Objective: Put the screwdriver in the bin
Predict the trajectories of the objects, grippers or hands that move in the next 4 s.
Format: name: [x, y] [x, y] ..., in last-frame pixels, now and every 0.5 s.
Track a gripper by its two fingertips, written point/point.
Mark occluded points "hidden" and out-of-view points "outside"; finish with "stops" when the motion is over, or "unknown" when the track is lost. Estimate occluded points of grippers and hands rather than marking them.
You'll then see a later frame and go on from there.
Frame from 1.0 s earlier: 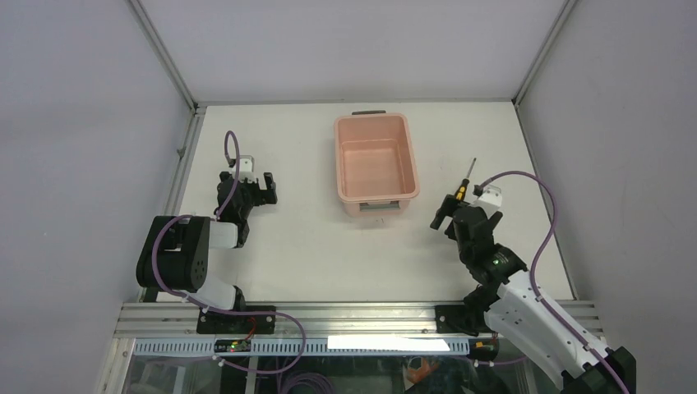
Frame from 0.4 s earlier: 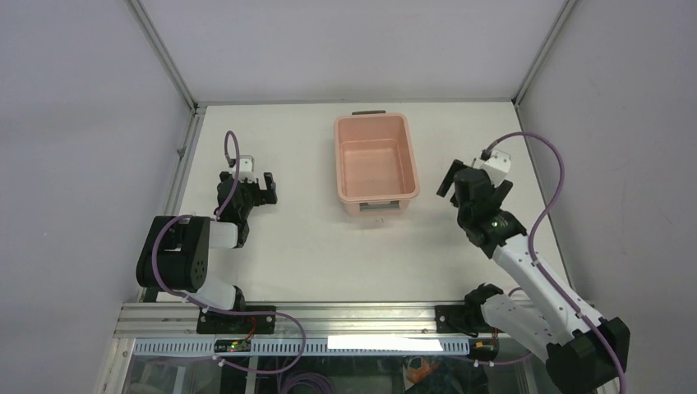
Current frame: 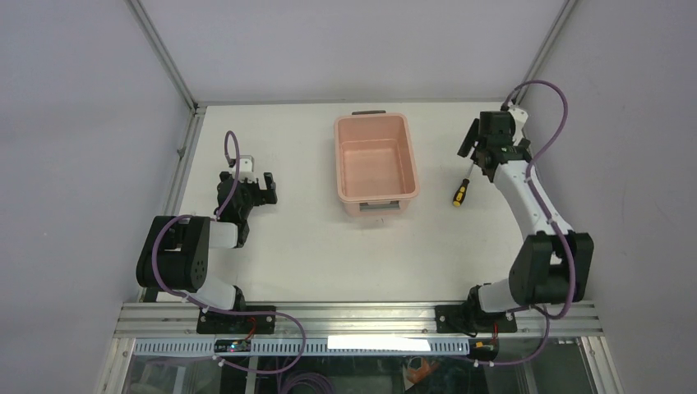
yellow and black screwdriver: [464, 185] [464, 185] [463, 179] [463, 159] [375, 145] [368, 173] hidden [369, 178] [369, 178]
robot's right gripper: [471, 152]/[501, 165] [451, 176]/[479, 184] [456, 188]/[460, 189] [462, 164]/[466, 165] [379, 156]/[384, 155] [368, 174]/[373, 173] [364, 191]/[375, 190] [358, 154]/[391, 151] [444, 152]/[478, 160]

